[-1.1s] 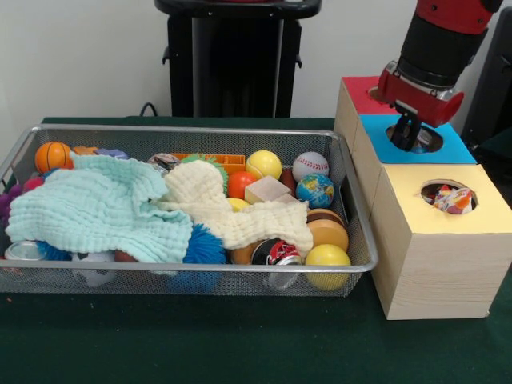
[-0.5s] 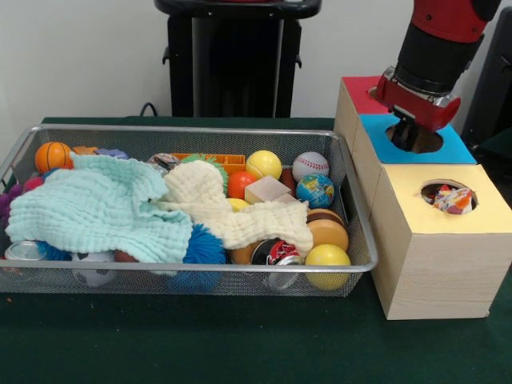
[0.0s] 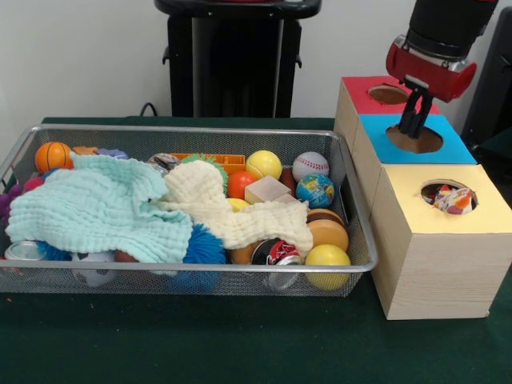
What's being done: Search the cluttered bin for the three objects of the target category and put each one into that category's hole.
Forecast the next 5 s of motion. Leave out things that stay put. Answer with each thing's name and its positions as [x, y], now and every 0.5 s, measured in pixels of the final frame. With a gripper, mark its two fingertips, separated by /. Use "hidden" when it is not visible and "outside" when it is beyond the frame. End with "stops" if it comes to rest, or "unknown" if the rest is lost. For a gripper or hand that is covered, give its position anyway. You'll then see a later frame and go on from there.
gripper: [402, 133]/[402, 133] [386, 120]/[386, 120] [318, 108]/[318, 108] [242, 119]/[226, 104] [231, 125]/[212, 108] [220, 152]/[199, 136] [201, 170]/[179, 155] [203, 173]/[181, 158] [214, 179]/[193, 164] [217, 178]/[195, 163] [202, 166]/[181, 151]

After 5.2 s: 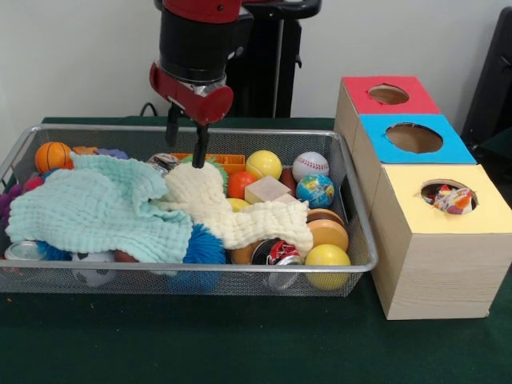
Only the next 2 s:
gripper: [193, 163]/[172, 147] [170, 160]/[151, 145] [156, 162]/[138, 147] [126, 167]/[109, 151] [113, 174]/[96, 159]

